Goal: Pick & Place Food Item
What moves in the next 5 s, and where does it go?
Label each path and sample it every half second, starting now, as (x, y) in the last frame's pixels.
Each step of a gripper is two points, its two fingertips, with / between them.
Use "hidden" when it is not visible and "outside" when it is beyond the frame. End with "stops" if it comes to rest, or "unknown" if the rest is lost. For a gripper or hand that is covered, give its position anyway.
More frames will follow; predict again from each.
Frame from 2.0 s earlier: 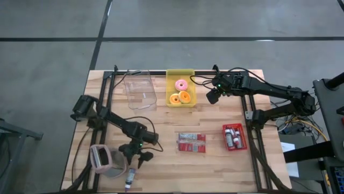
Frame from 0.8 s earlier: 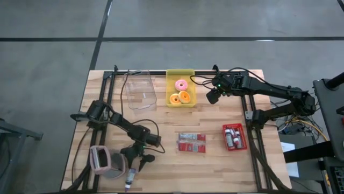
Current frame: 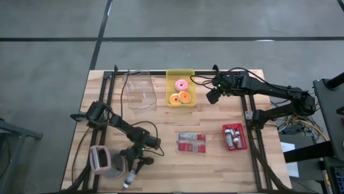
small glue bottle with purple tip: (130, 179) (130, 179) (134, 178) (145, 173) (153, 165) (160, 159) (168, 149) (175, 138) (182, 119) (183, 109) (182, 109)
robot's left gripper: (135, 175)/(129, 172) (135, 174)/(130, 172) (136, 174)/(131, 172) (151, 165)/(145, 165) (155, 159)/(149, 160) (162, 152)/(156, 154) (168, 140)/(163, 144) (172, 133)/(170, 138) (175, 115)/(175, 121) (175, 106)/(177, 112) (174, 107)/(175, 113)

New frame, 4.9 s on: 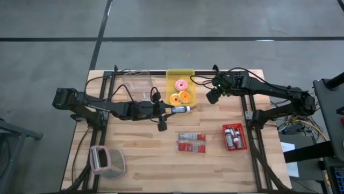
robot's right gripper: (212, 91)/(217, 87) (210, 88)/(215, 85) (199, 79)/(204, 75) (194, 86)/(197, 81) (191, 107)/(191, 100) (189, 115)/(188, 107) (188, 111)/(187, 104) stops

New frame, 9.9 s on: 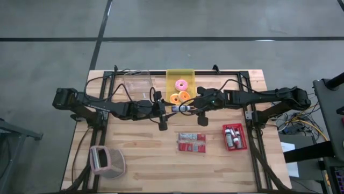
small glue bottle with purple tip: (182, 109) (182, 109) (182, 107) (198, 100) hidden (230, 117) (232, 127) (231, 133) (231, 135) hidden hidden
robot's left gripper: (176, 105)/(177, 112) (175, 103)/(177, 114) (176, 101)/(178, 113) (168, 86)/(174, 95) (166, 87)/(172, 96) stops
robot's right gripper: (188, 111)/(188, 106) (188, 111)/(188, 106) (188, 110)/(188, 105) (201, 105)/(203, 102) (223, 113)/(227, 111) (230, 122)/(235, 121) (237, 132)/(242, 132) (239, 137)/(244, 136) (239, 139)/(244, 138) stops

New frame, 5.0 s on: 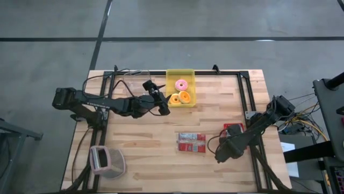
robot's left gripper: (166, 85)/(171, 94) (166, 85)/(171, 94) (166, 85)/(171, 94) (154, 79)/(160, 88) (144, 87)/(148, 98) (135, 85)/(140, 95) (136, 88)/(141, 98) (135, 88)/(140, 98) (145, 99)/(147, 108) (159, 108)/(161, 116) (169, 115)/(171, 123)
robot's right gripper: (237, 140)/(245, 139) (237, 140)/(246, 138) (229, 136)/(238, 134) (210, 121)/(218, 116) (211, 116)/(218, 110) (206, 119)/(212, 111) (200, 132)/(204, 123) (204, 143)/(205, 135) (201, 145)/(202, 137) stops

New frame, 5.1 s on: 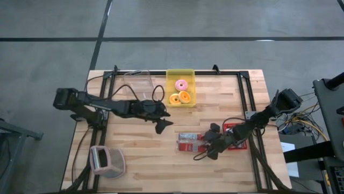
robot's left gripper: (170, 116)/(173, 123) (171, 116)/(174, 123) (168, 120)/(171, 127) (169, 124)/(172, 130) (174, 135)/(177, 140) (174, 135)/(176, 140) (175, 137)/(177, 142) (178, 140)/(181, 144) (179, 144)/(180, 149) (180, 147)/(181, 151) (182, 144)/(183, 148)

